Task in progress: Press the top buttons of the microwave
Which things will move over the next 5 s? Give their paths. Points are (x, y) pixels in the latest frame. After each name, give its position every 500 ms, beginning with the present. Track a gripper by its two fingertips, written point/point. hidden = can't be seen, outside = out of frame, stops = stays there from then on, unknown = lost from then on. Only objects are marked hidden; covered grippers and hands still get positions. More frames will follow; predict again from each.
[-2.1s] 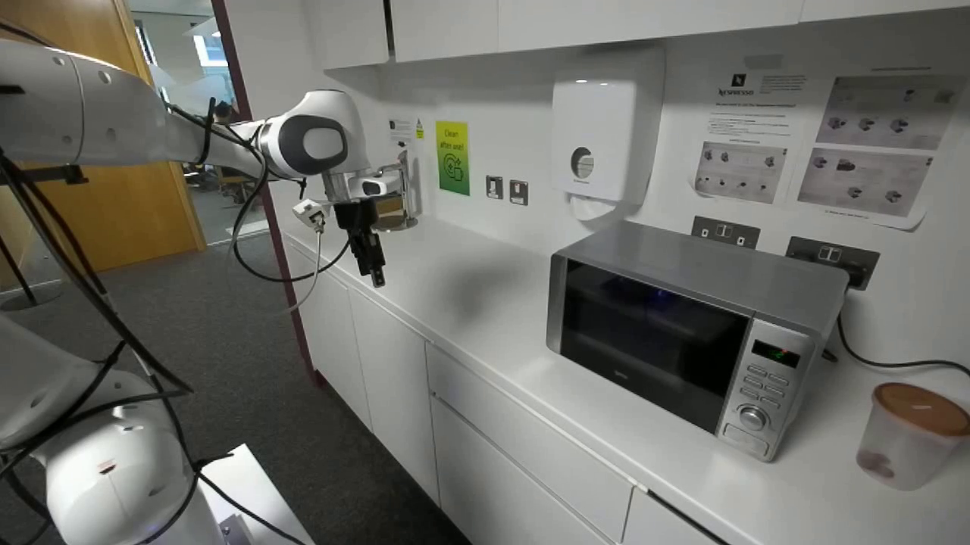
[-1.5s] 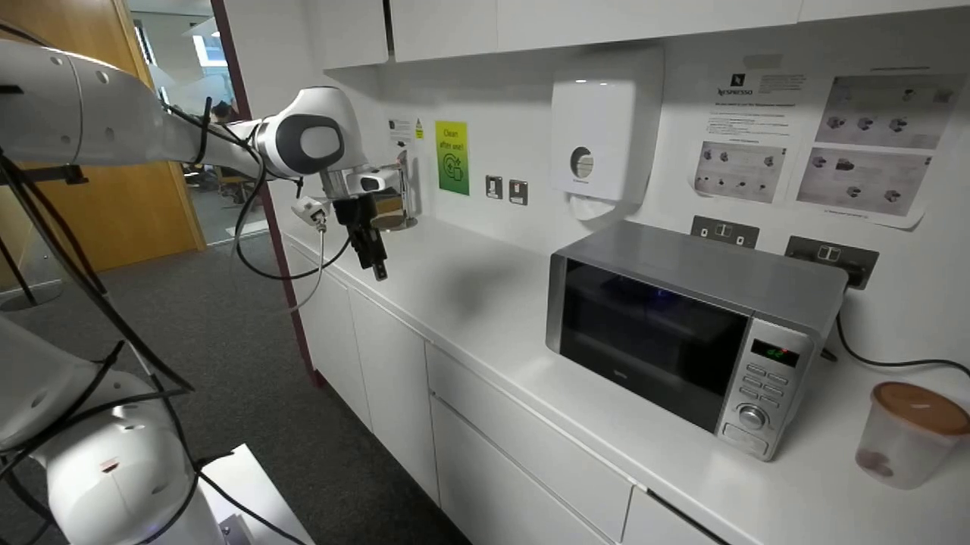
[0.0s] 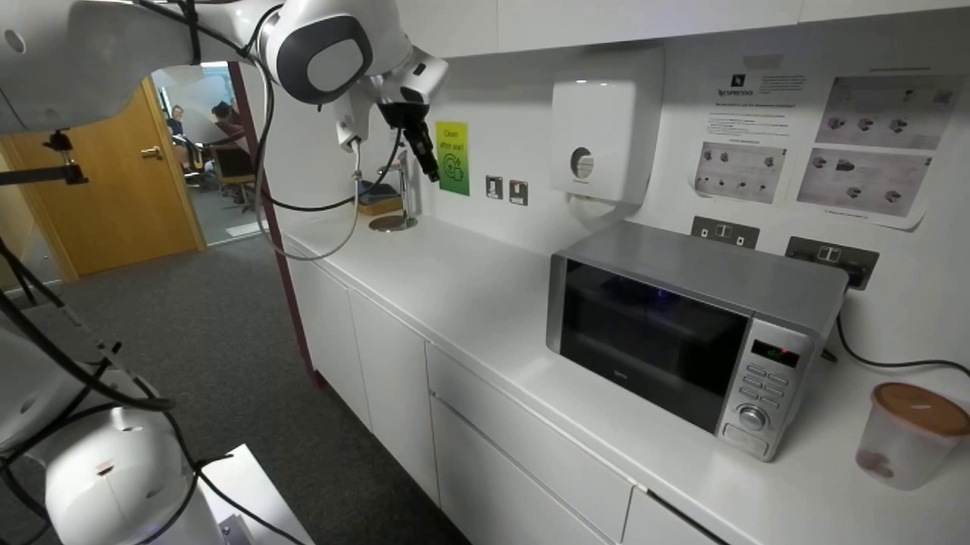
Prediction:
gripper: (439, 179)/(428, 147) (459, 174)/(451, 139) (578, 163)/(578, 114) (598, 136)/(604, 80) (591, 135)/(596, 80) (590, 135)/(596, 80) (590, 135)/(596, 80) (592, 136)/(599, 80) (626, 133)/(633, 68) (669, 183)/(670, 119) (689, 213)/(685, 151)

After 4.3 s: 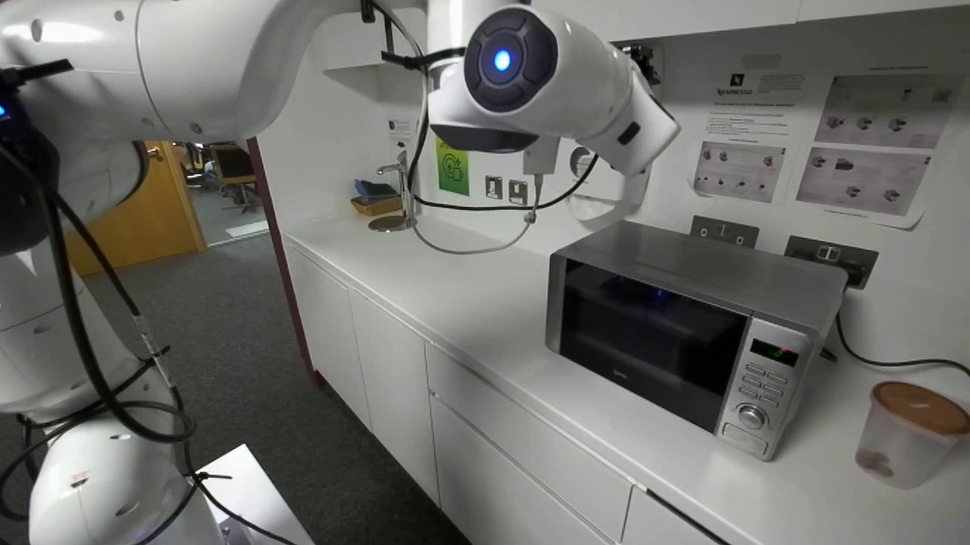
gripper: (652, 155)/(656, 89) (680, 205)/(678, 143) (702, 224)/(698, 161) (704, 228)/(701, 165) (726, 288)/(728, 225) (757, 357)/(761, 293) (772, 373)/(773, 308) (760, 419)/(766, 360) (763, 397)/(766, 356) (765, 380)/(765, 374) (770, 379)/(770, 379)

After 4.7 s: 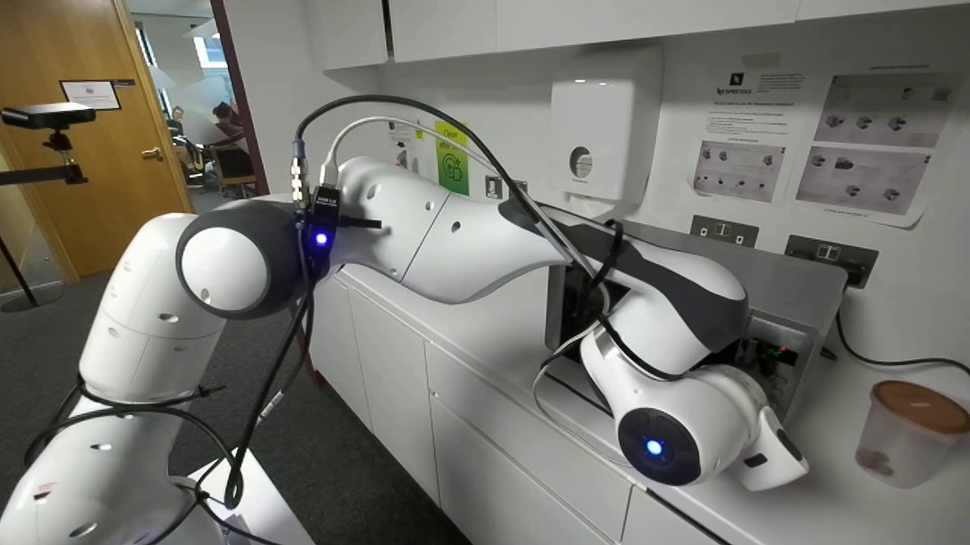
gripper: (766, 377)/(766, 377) (775, 381)/(775, 381) (784, 388)/(784, 388) (784, 389)/(784, 389) (781, 390)/(781, 390) (770, 390)/(770, 390) (772, 387)/(772, 387) (778, 374)/(778, 374) (779, 367)/(779, 367) (774, 379)/(774, 379) (772, 380)/(772, 380)

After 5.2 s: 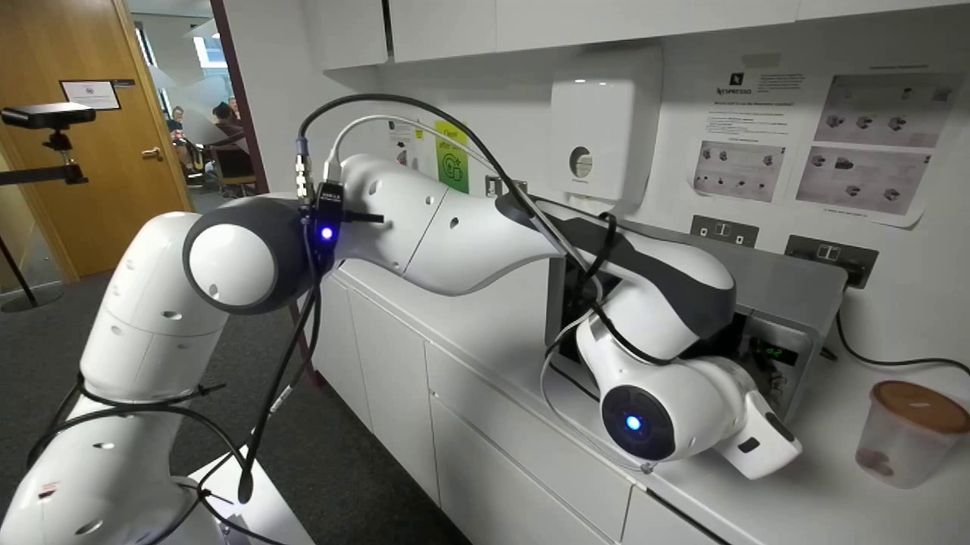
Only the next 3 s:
gripper: (771, 377)/(771, 377) (777, 379)/(777, 379) (786, 385)/(786, 385) (783, 388)/(783, 388) (773, 382)/(773, 382) (732, 404)/(732, 404) (637, 529)/(637, 529)

